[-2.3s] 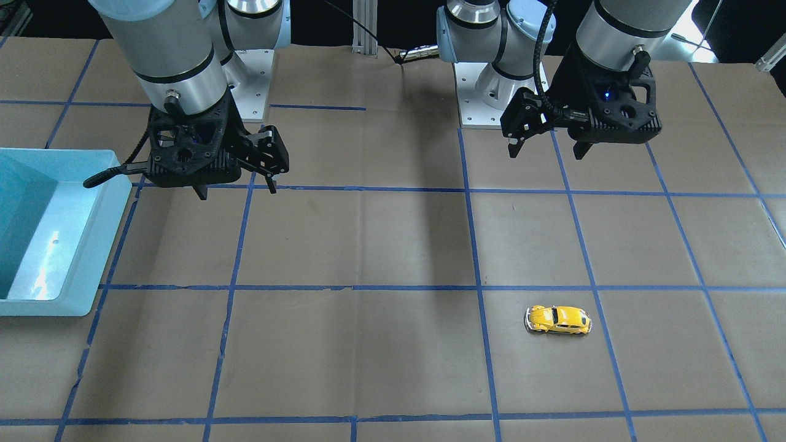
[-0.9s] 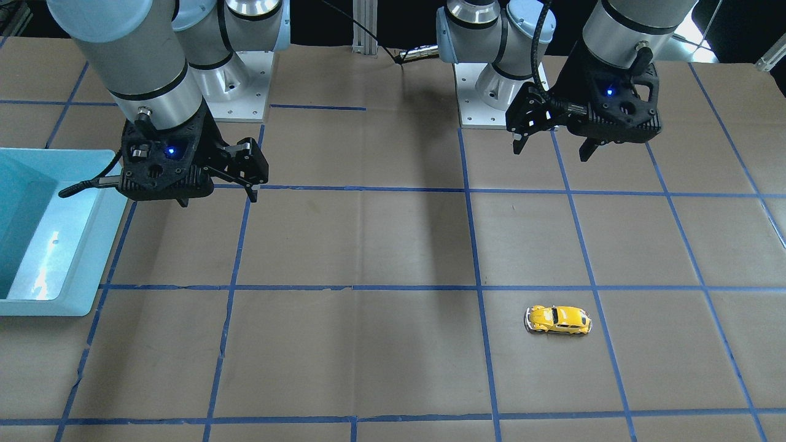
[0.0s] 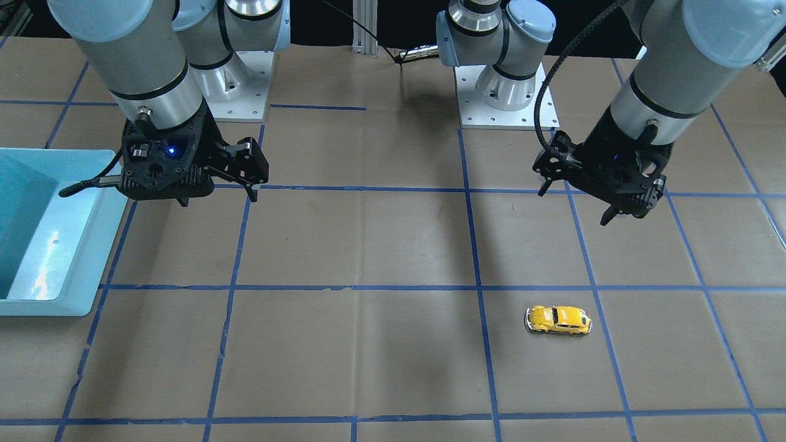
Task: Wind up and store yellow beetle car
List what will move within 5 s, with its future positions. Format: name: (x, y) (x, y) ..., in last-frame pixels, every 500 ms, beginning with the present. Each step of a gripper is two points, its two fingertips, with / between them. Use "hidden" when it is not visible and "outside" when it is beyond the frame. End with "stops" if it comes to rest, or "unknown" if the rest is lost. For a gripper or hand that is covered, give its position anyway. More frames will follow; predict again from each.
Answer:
yellow beetle toy car: (558, 319) (558, 319) (558, 319) (558, 319) (558, 319) (558, 319) (558, 319) (558, 319) (539, 324) (523, 328) (517, 327)
robot's left gripper: (598, 218)/(542, 192) (619, 256)/(572, 217) (625, 291)/(596, 245) (585, 310)/(569, 266) (577, 331)/(567, 287) (574, 333)/(565, 291) (569, 334)/(561, 294) (567, 329)/(563, 305) (561, 337)/(556, 316) (527, 338)/(525, 316) (520, 338)/(518, 317)
robot's right gripper: (251, 198)/(189, 202) (254, 196)/(192, 201) (289, 189)/(227, 197) (268, 198)/(206, 204) (253, 202)/(190, 207) stops

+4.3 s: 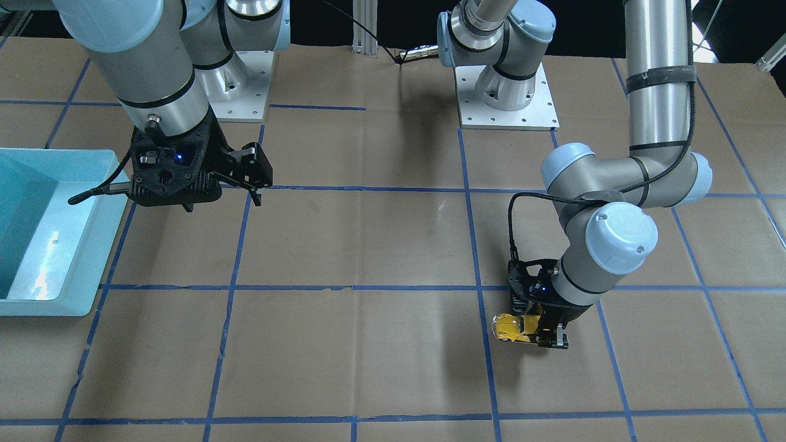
yellow beetle toy car: (524, 328) (519, 327) (514, 327) (515, 327) (520, 328) (525, 328) (531, 329) (540, 329) (548, 329) stops
robot's left gripper: (536, 339)/(534, 317) (521, 338)/(520, 317) (518, 339)/(517, 317) (520, 339)/(519, 317) (524, 339)/(523, 318) (533, 340)/(531, 318) (540, 340)/(538, 319) (546, 340)/(543, 319) (558, 340)/(555, 319) stops

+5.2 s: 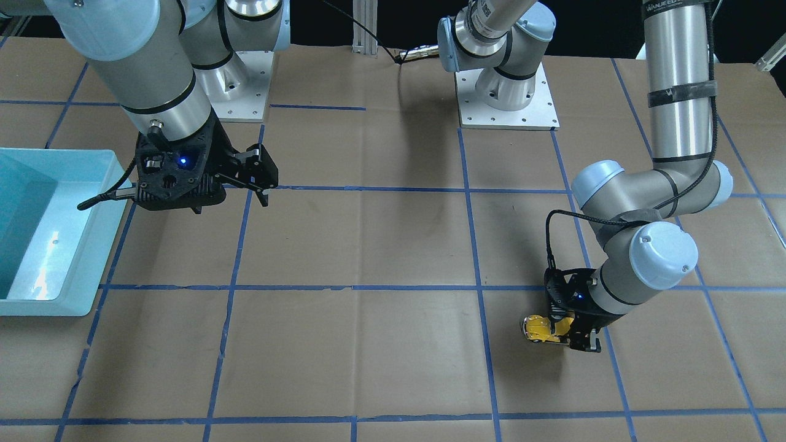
yellow beetle toy car: (553, 329) (559, 329) (562, 329) (558, 329) (540, 328) (516, 325) (490, 322) (457, 319) (423, 317) (394, 315) (376, 313)
robot's left gripper: (563, 340)/(561, 319) (570, 340)/(566, 319) (572, 339)/(569, 318) (583, 343)/(576, 304) (593, 302)/(575, 253) (588, 245)/(549, 202) (583, 211)/(523, 193) (581, 201)/(520, 192) stops

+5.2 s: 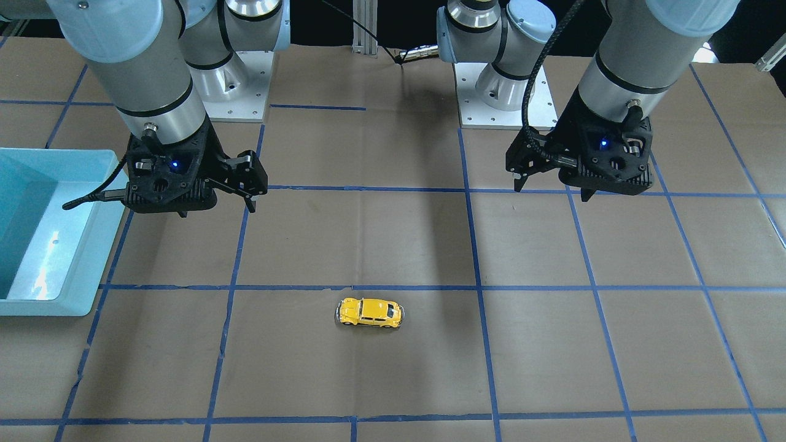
robot's right gripper: (250, 208)/(187, 212) (250, 208)/(187, 212) (251, 207)/(189, 211) (261, 208)/(199, 215) (325, 232)/(269, 255) (377, 251)/(337, 284) (388, 259)/(359, 295) (391, 268)/(370, 307) (382, 279)/(369, 321) (380, 287)/(372, 329) (377, 288)/(372, 331)

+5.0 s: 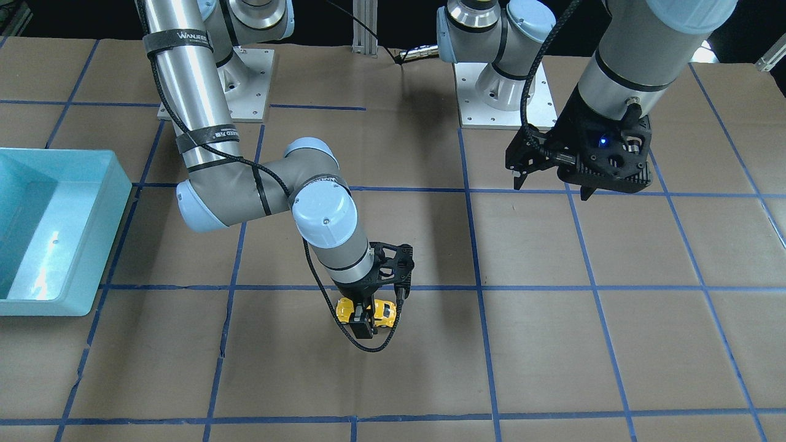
yellow beetle toy car: (366, 312) (366, 311) (366, 309) (322, 311) (277, 314) hidden hidden hidden (16, 205) (24, 210) (37, 217)
robot's right gripper: (377, 288)/(372, 331) (374, 285)/(368, 327) (371, 293)/(367, 321) (363, 300)/(359, 322) (291, 299)/(278, 321) (201, 286)/(176, 303) (75, 271)/(44, 281) outside (18, 204)/outside (37, 207)/(9, 207) (49, 214)/(23, 214)

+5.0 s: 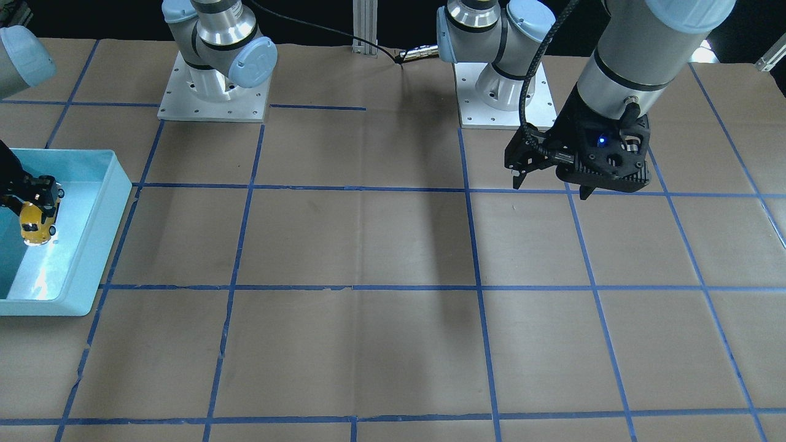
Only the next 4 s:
yellow beetle toy car: (38, 217) (42, 222) (65, 217) (72, 216) stops
robot's right gripper: (49, 215)/(24, 214) (49, 220)/(25, 219) (53, 220)/(4, 216) (31, 224)/outside (38, 225)/outside (124, 227)/(64, 223) (221, 217)/(163, 212) (240, 200)/(183, 196) (239, 178)/(183, 173)

